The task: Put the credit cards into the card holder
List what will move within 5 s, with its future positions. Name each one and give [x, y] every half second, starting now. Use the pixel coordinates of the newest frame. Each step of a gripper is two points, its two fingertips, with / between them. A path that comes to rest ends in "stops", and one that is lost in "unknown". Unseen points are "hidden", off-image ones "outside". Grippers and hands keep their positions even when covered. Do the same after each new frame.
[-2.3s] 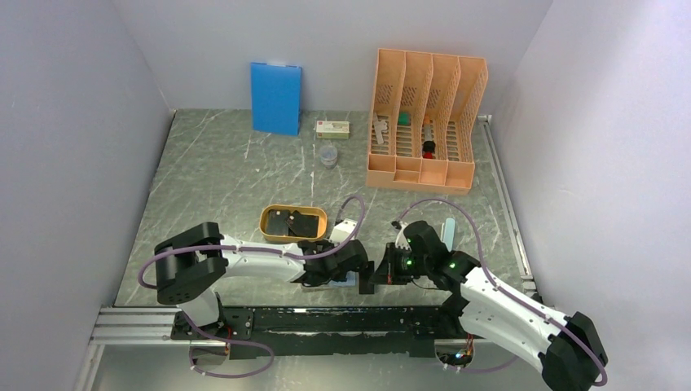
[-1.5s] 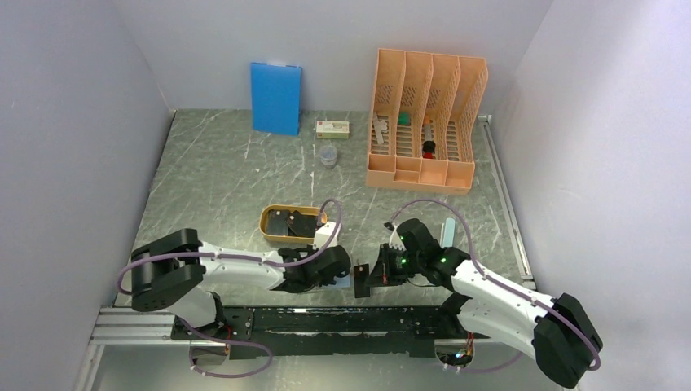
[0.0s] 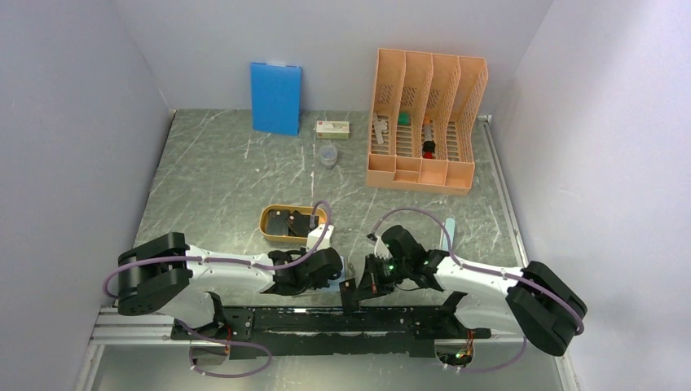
black credit card: [350, 295] [345, 296] [341, 294] [332, 287] [324, 281] [324, 277] [324, 281] [321, 282] [318, 279] stops
robot's left gripper: [326, 273]/[326, 273] [325, 273]/[325, 273] [323, 273]/[327, 274] [320, 262]/[333, 265] [301, 264]/[312, 266] [287, 269]/[293, 269] stops
robot's right gripper: [354, 298]/[354, 298] [352, 299]/[352, 299] [346, 296]/[346, 296] [339, 289]/[339, 289] [324, 286]/[324, 286] [329, 275]/[329, 275] [328, 282]/[328, 282] [326, 283]/[326, 283] [322, 279]/[322, 279] stops

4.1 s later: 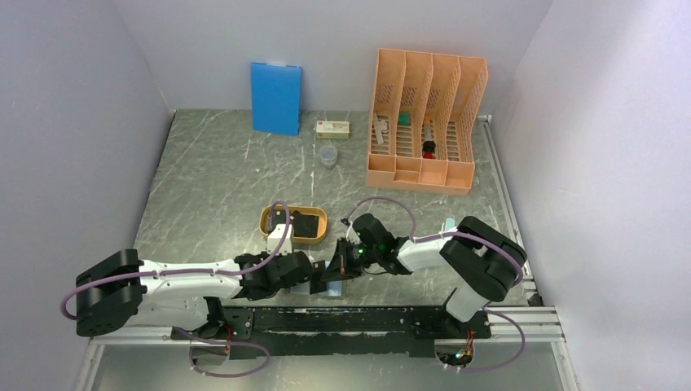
robot's left gripper: [286, 271]/[291, 271] [287, 271]/[292, 271] [288, 271]/[293, 271] [292, 271]/[296, 271] [293, 271]/[297, 271] [291, 273]/[295, 272] [285, 275]/[289, 275] [281, 277]/[285, 277] [287, 275]/[290, 274] [282, 275]/[285, 275] [267, 254]/[278, 252]
robot's right gripper: [322, 278]/[322, 278] [323, 277]/[323, 277] [320, 277]/[320, 277] [313, 276]/[319, 278] [308, 279]/[316, 281] [304, 279]/[316, 280] [309, 273]/[321, 272] [320, 269]/[321, 268] [317, 272]/[318, 272] [317, 271]/[319, 270] [320, 242]/[333, 239]

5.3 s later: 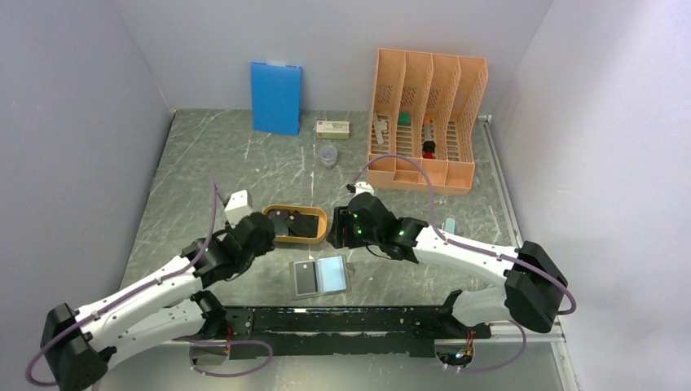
robot's left gripper: [258, 239]/[271, 235] [262, 233]/[273, 229] [263, 234]/[274, 230] [264, 236]/[275, 232] [264, 237]/[275, 233] [264, 237]/[275, 233] [264, 237]/[274, 233] [267, 230]/[277, 226] [278, 222]/[287, 218] [278, 222]/[287, 218] [272, 221]/[280, 217]
robot's right gripper: [328, 238]/[342, 236] [296, 221]/[313, 219] [291, 223]/[309, 219] [287, 222]/[303, 219] [284, 225]/[302, 219] [284, 224]/[299, 218] [292, 223]/[295, 222] [290, 224]/[294, 223] [296, 226]/[299, 226] [291, 228]/[294, 227] [291, 228]/[293, 228]

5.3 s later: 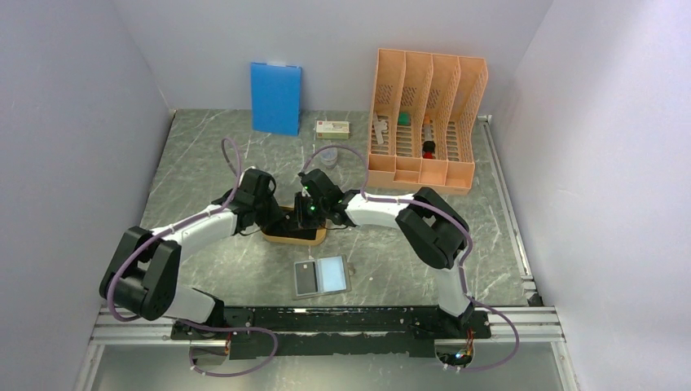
black credit card: [293, 226] [292, 226] [291, 226] [291, 225] [297, 226] [303, 227] [308, 226] [313, 222] [326, 219] [358, 260] [360, 265]
robot's left gripper: [279, 217]/[284, 214] [284, 217]/[284, 217] [282, 216]/[282, 216] [282, 209]/[282, 209] [284, 205]/[284, 205] [288, 209]/[288, 209] [294, 211]/[294, 211] [298, 207]/[298, 207] [282, 215]/[293, 207] [311, 269]/[324, 271] [321, 266]/[339, 271]
robot's right gripper: [290, 228]/[292, 228] [291, 229]/[293, 229] [291, 224]/[298, 224] [307, 220]/[320, 220] [301, 225]/[310, 226] [313, 217]/[321, 216] [314, 221]/[321, 221] [317, 226]/[317, 227] [331, 214]/[331, 214] [361, 263]/[361, 263] [364, 267]/[364, 267]

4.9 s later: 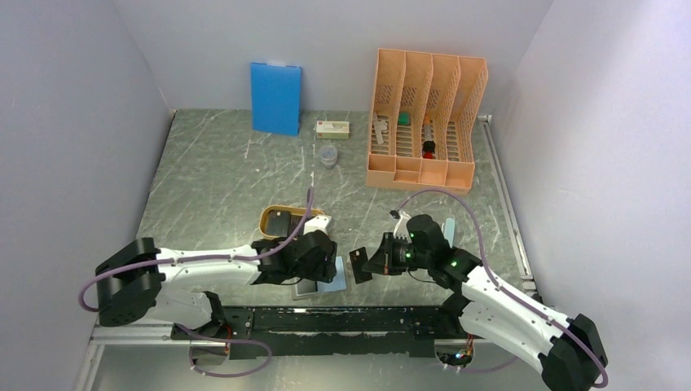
black credit card: [360, 265] [363, 265] [361, 271] [355, 282] [353, 289] [353, 288] [351, 292] [341, 289] [327, 285] [318, 287] [324, 279]
robot's left gripper: [318, 267]/[335, 272] [323, 268]/[338, 272] [328, 266]/[328, 266] [328, 265]/[328, 265] [327, 265]/[327, 265] [327, 265]/[327, 265] [327, 265]/[327, 265] [323, 268]/[324, 268] [312, 256]/[321, 257] [297, 268]/[303, 269] [297, 266]/[299, 266]
robot's right gripper: [364, 268]/[364, 268] [366, 268]/[366, 268] [364, 273]/[364, 273] [359, 283]/[359, 283] [357, 292]/[357, 292] [357, 290]/[357, 290] [357, 297]/[357, 297] [345, 291]/[345, 291] [330, 285]/[330, 285] [319, 286]/[319, 286] [325, 281]/[325, 281]

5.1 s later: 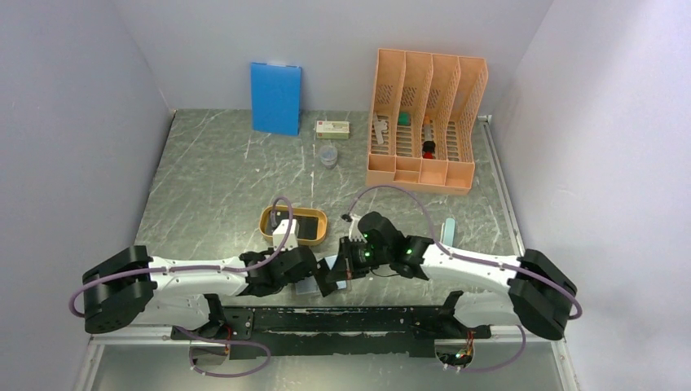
black credit card: [325, 278] [327, 277] [327, 279] [326, 280] [326, 280] [322, 275] [319, 275] [316, 274] [313, 274] stops
robot's left gripper: [297, 266]/[299, 266] [296, 266]/[299, 266] [296, 266]/[298, 266] [296, 266]/[298, 266] [296, 266]/[298, 266] [296, 268]/[297, 268] [291, 271]/[293, 271] [281, 278]/[281, 278] [288, 275]/[288, 275] [292, 275]/[292, 275] [294, 276]/[294, 276]
robot's right gripper: [328, 278]/[328, 278] [336, 278]/[336, 278] [331, 280]/[331, 280] [332, 280]/[332, 280] [329, 281]/[329, 281] [325, 277]/[325, 277] [322, 276]/[322, 276] [318, 277]/[318, 277] [316, 275]/[316, 275] [311, 273]/[320, 277] [302, 274]/[314, 278]

